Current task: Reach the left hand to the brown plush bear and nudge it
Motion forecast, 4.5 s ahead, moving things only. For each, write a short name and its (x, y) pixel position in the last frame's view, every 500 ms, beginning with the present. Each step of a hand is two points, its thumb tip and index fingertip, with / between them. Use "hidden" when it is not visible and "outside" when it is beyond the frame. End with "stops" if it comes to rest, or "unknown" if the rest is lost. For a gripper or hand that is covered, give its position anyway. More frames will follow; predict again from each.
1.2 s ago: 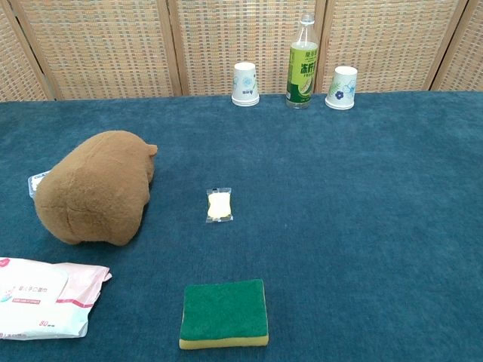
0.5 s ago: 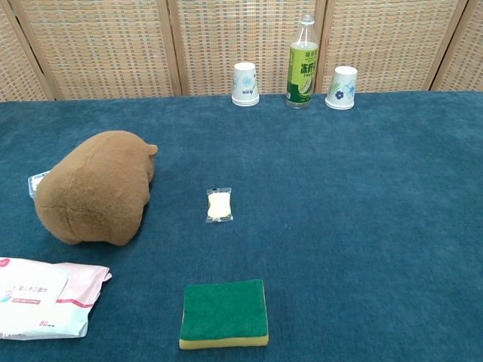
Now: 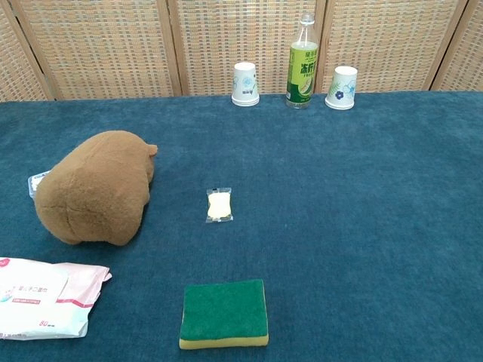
brown plush bear: (96, 189) (96, 189) (96, 189) (96, 189) (96, 189) (99, 189) stops
black five-fingered robot hand: outside outside outside (49, 127)/(53, 121) (85, 144)/(90, 139) (94, 144)/(100, 137) (99, 144)/(106, 136) (106, 142)/(113, 134) (105, 140)/(111, 133) (100, 140)/(106, 133)

